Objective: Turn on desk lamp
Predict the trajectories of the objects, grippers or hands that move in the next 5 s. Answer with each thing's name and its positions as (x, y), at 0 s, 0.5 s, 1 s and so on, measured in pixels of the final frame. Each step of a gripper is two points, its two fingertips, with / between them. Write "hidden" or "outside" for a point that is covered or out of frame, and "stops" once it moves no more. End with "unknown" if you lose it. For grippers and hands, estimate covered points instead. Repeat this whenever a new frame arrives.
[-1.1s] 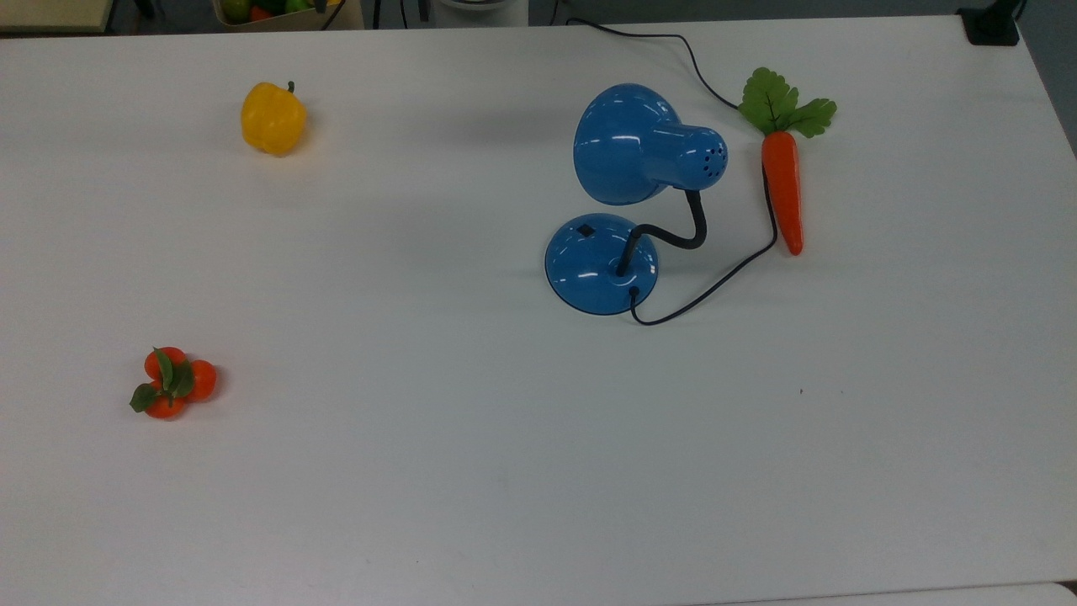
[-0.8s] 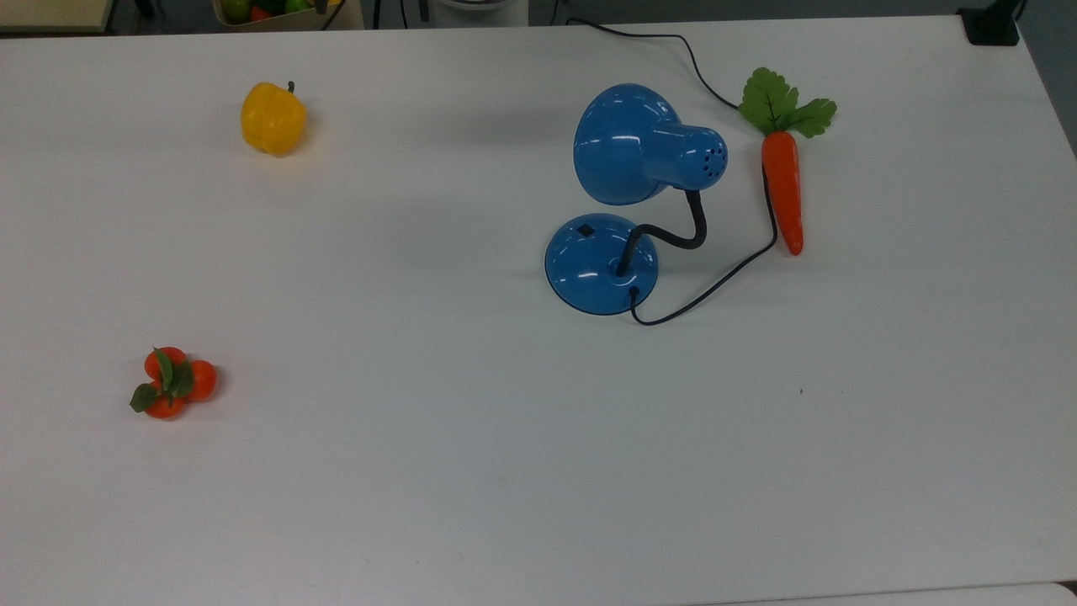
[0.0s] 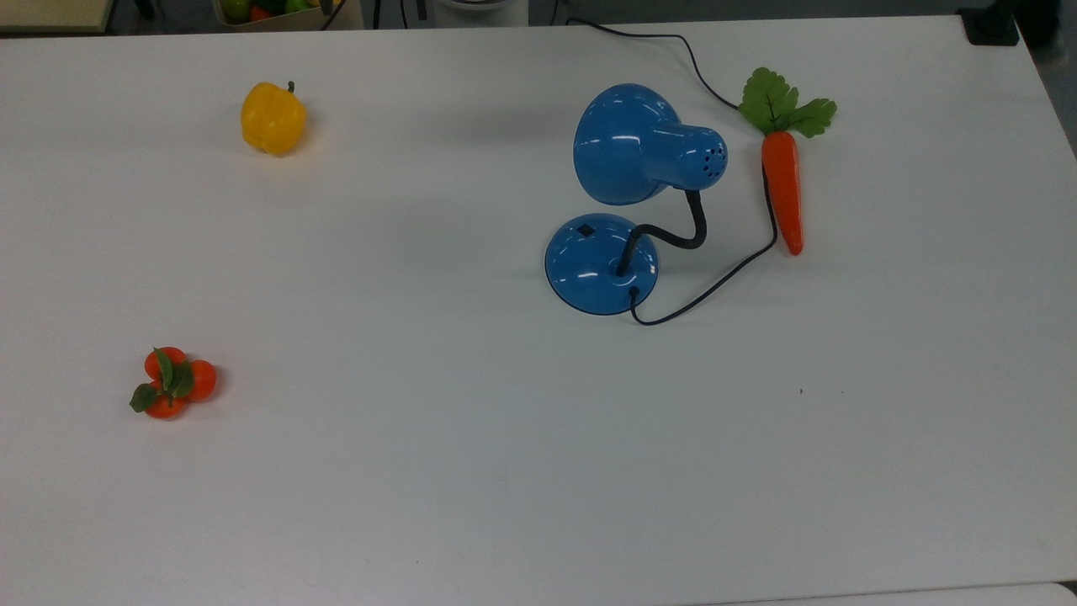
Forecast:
gripper: (331, 15)/(416, 21) (371, 26)/(378, 27) (383, 44)/(384, 44) (436, 121)/(436, 121) (509, 179)/(509, 178) (563, 218)/(563, 217) (579, 229)/(579, 229) (585, 231)/(586, 231) (588, 236)/(588, 236) (587, 233)/(587, 233) (537, 179)/(538, 179)

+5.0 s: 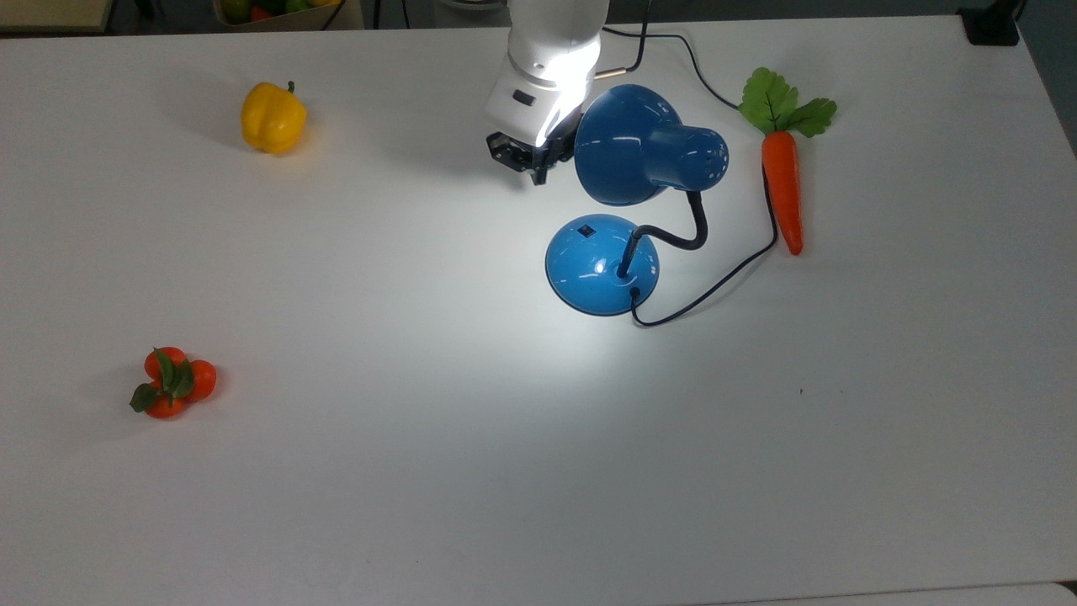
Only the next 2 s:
gripper: (541, 181)/(542, 181) (452, 137)/(453, 137) (420, 84)/(420, 84) (398, 31)/(425, 34) (355, 17)/(436, 24)

